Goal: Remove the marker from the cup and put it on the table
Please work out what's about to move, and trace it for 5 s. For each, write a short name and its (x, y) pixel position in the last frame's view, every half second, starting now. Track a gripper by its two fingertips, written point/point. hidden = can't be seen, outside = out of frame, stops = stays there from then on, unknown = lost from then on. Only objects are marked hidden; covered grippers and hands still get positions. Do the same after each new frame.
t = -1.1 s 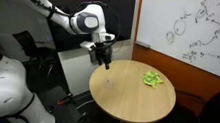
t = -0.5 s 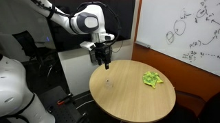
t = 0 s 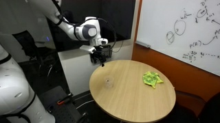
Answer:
white marker with black cap: (109, 84) (109, 84) (109, 84) (109, 84) (109, 84) (109, 84) (109, 84) (111, 81) (117, 76) (121, 75) (125, 84)
gripper: (103, 66)/(96, 63) (108, 71)/(102, 68) (110, 75)/(107, 74) (110, 77)/(107, 75) (110, 80)/(107, 78) (110, 82)/(106, 80) (108, 82)/(107, 81) (109, 80)/(108, 80) (112, 71)/(110, 70) (123, 73)/(122, 73) (125, 84)/(123, 83)

